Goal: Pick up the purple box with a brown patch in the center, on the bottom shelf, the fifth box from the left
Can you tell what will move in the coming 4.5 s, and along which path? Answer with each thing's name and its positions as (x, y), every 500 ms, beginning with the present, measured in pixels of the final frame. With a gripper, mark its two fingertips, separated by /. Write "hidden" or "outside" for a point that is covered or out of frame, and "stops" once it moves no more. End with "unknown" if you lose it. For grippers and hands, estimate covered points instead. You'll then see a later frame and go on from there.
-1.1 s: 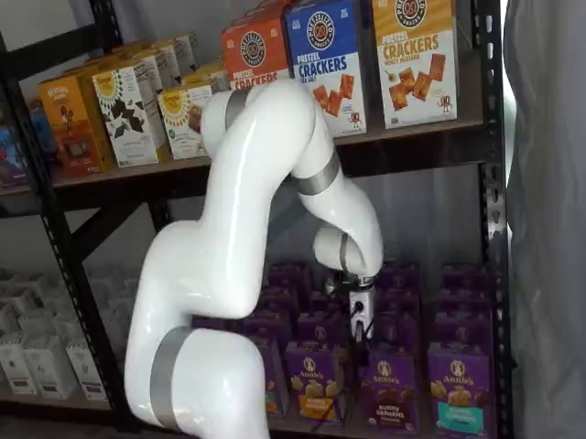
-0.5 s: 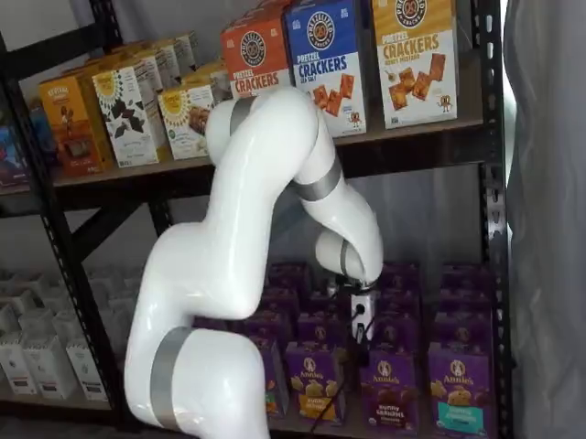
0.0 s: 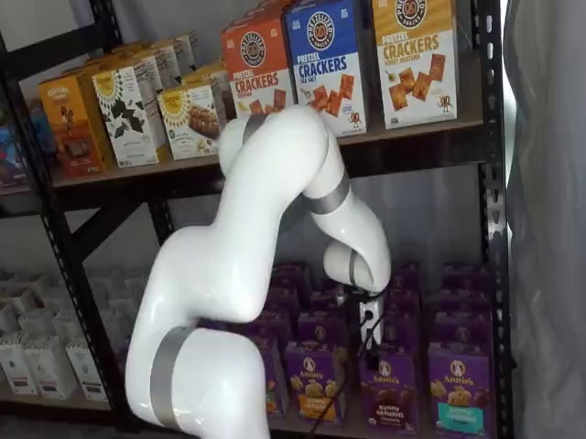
purple Annie's box with brown patch: (389, 391) (389, 391) (389, 391) (389, 391) (389, 391) (388, 391) (387, 391) (383, 392) (375, 395) (368, 398)
gripper: (373, 366)/(377, 336) (378, 375)/(381, 345) (380, 381)/(382, 351) (379, 381)/(381, 358) (378, 378)/(380, 361) (376, 378)/(378, 363) (376, 377)/(377, 365) (374, 375)/(375, 363) (369, 374)/(370, 363) (357, 377)/(359, 365)

